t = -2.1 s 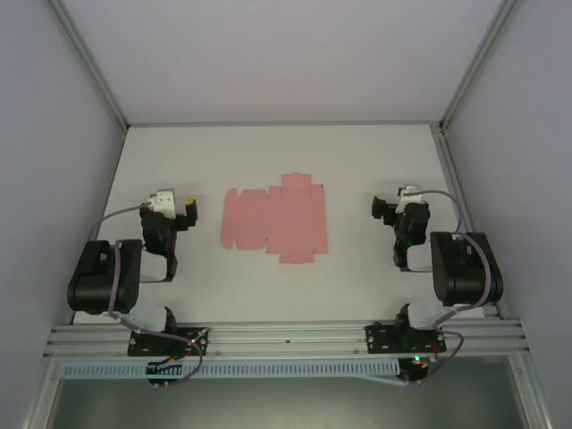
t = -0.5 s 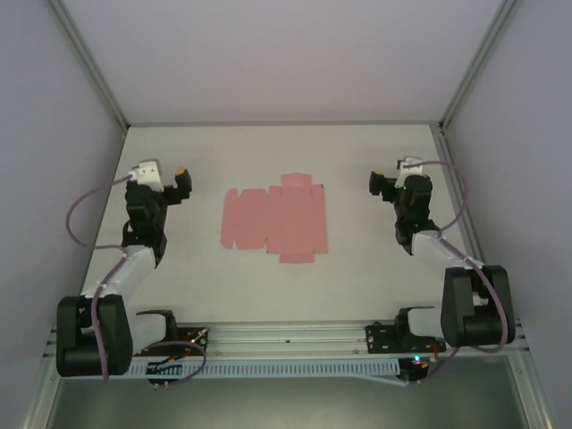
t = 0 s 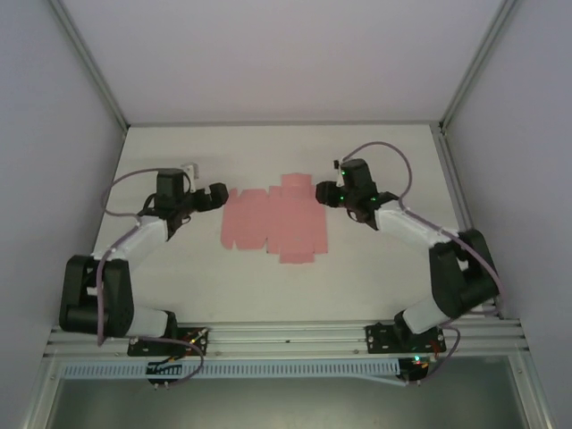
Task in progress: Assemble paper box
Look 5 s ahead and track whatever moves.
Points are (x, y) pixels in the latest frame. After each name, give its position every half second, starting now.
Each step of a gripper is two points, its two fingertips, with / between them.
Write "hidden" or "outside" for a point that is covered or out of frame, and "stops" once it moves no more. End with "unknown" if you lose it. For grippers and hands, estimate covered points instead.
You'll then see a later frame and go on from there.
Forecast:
pink paper box: (278, 218) (278, 218) (282, 216) (287, 212) (296, 203) (307, 199) (312, 205) (307, 206) (302, 208) (300, 203) (301, 189)
robot's left gripper: (196, 194)/(222, 188) (211, 207)/(235, 200) (222, 214)/(244, 207) (240, 213)/(257, 207) (262, 201)/(268, 198) (287, 193)/(301, 194) (292, 202)/(310, 204) (290, 197)/(304, 199) (274, 196)/(275, 196) (265, 179)/(265, 179) (258, 181)/(258, 181)
robot's right gripper: (321, 186)/(334, 187) (318, 209)/(322, 210) (322, 208)/(324, 209) (322, 209)/(324, 209) (322, 208)/(324, 209) (322, 207)/(324, 208) (322, 207)/(324, 208) (323, 209)/(325, 210) (328, 207)/(336, 211) (339, 193)/(361, 196) (340, 198)/(360, 194)

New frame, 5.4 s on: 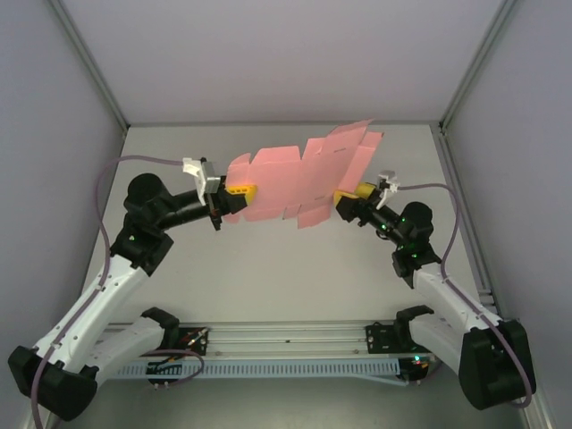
pink paper box: (302, 177) (299, 175) (295, 160) (282, 209) (278, 228) (275, 228) (269, 227) (265, 221) (265, 218) (268, 219) (275, 224)
robot's left gripper: (255, 184)/(255, 185) (254, 184)/(254, 184) (222, 176)/(250, 188) (200, 190)/(233, 191) (203, 174)/(235, 173) (215, 180)/(246, 182) (231, 174)/(263, 175) (202, 185)/(234, 182) (185, 200)/(214, 191) (214, 196)/(240, 197) (221, 202)/(249, 204)
robot's right gripper: (338, 190)/(353, 182) (341, 185)/(343, 184) (342, 190)/(342, 190) (322, 204)/(322, 204) (311, 197)/(311, 197) (308, 195)/(308, 195) (309, 203)/(309, 203) (311, 197)/(312, 197) stops

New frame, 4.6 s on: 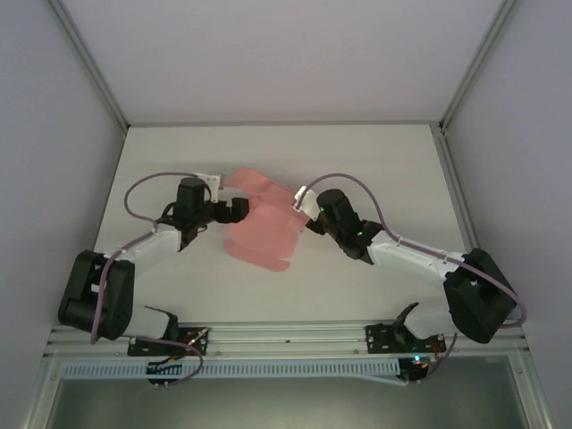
pink paper box: (268, 219) (276, 225) (277, 231) (279, 234) (285, 233) (284, 233) (288, 236) (290, 240) (288, 238) (287, 236) (287, 232)
robot's left gripper: (219, 199)/(246, 201) (217, 201)/(246, 202) (174, 194)/(204, 186) (217, 198)/(241, 199) (229, 212)/(249, 216) (237, 211)/(256, 218) (241, 217)/(261, 226) (238, 216)/(261, 226) (252, 210)/(263, 215) (257, 206)/(261, 207) (255, 207)/(255, 207)
robot's right gripper: (311, 199)/(312, 199) (316, 200)/(316, 200) (303, 199)/(303, 199) (302, 199)/(302, 199) (305, 198)/(305, 198) (307, 200)/(307, 200) (308, 208)/(308, 208) (308, 213)/(308, 213) (308, 215)/(308, 214) (305, 215)/(305, 215) (305, 215)/(307, 209)

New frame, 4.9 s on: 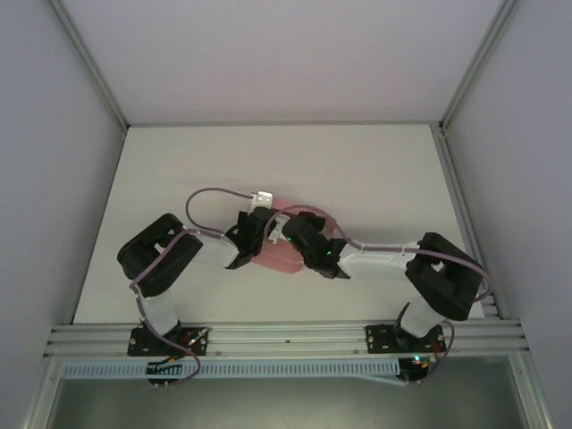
pink paper box: (290, 234) (278, 224) (276, 218) (279, 221) (282, 223) (281, 217) (277, 215) (277, 216) (277, 218) (275, 220) (271, 219)
robot's left gripper: (258, 206)/(258, 206) (248, 196)/(248, 196) (244, 190)/(244, 190) (249, 199)/(249, 199) (256, 201)/(256, 201) (252, 191)/(252, 191) (249, 193)/(249, 193) (249, 193)/(249, 193) (252, 196)/(252, 196) (251, 195)/(251, 195) (245, 195)/(245, 195)
robot's right gripper: (305, 213)/(305, 213) (294, 203)/(318, 175) (311, 173)/(347, 157) (296, 184)/(329, 166) (295, 176)/(329, 158) (315, 185)/(351, 169) (321, 204)/(354, 192) (313, 186)/(347, 173) (297, 195)/(327, 178) (304, 189)/(337, 174) (341, 173)/(376, 167)

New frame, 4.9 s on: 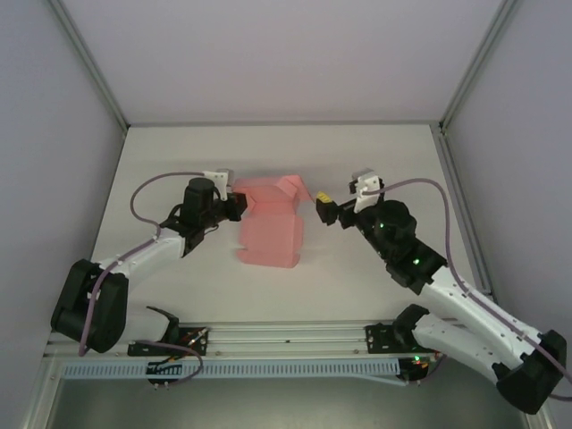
pink paper box: (271, 219) (271, 221) (263, 224) (265, 223) (265, 223) (270, 220) (272, 215) (271, 215) (268, 218) (261, 222) (245, 226)
robot's left gripper: (245, 195)/(245, 195) (245, 195)/(245, 195) (241, 196)/(241, 196) (240, 197)/(240, 197) (241, 196)/(241, 196) (242, 199)/(242, 199) (235, 191)/(235, 191) (244, 193)/(244, 193) (248, 194)/(248, 194) (247, 187)/(247, 187) (257, 191)/(257, 191)
robot's right gripper: (323, 189)/(358, 175) (321, 181)/(348, 173) (281, 203)/(303, 189) (294, 196)/(321, 181) (286, 203)/(301, 187) (276, 194)/(284, 186) (289, 171)/(290, 170) (300, 174)/(301, 174) (285, 182)/(314, 168) (312, 179)/(345, 174) (359, 196)/(391, 205)

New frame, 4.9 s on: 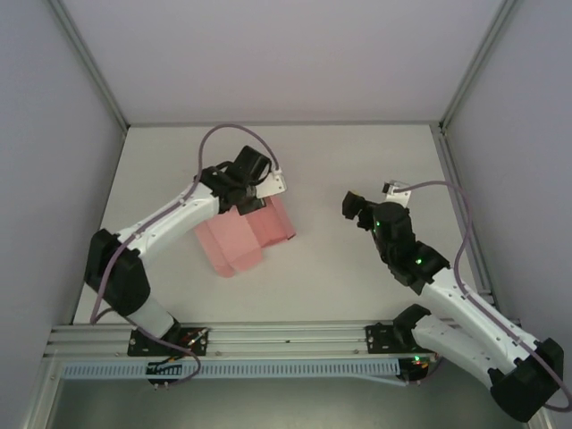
pink paper box: (245, 228) (248, 220) (260, 217) (258, 218) (257, 218) (264, 207) (277, 199) (283, 200) stops
robot's left gripper: (253, 190)/(253, 190) (271, 204)/(271, 204) (281, 193)/(279, 216) (240, 151)/(269, 172) (191, 184)/(223, 177) (186, 187)/(217, 179) (193, 186)/(223, 180) (210, 185)/(239, 184) (236, 173)/(262, 180) (252, 179)/(260, 183) (257, 181)/(257, 181)
robot's right gripper: (355, 190)/(388, 199) (360, 205)/(393, 214) (362, 208)/(396, 217) (320, 212)/(350, 207) (271, 210)/(291, 196) (283, 207)/(284, 206) (304, 216)/(304, 216) (298, 199)/(329, 198) (303, 181)/(327, 171) (308, 183)/(315, 179) (310, 183)/(310, 183)

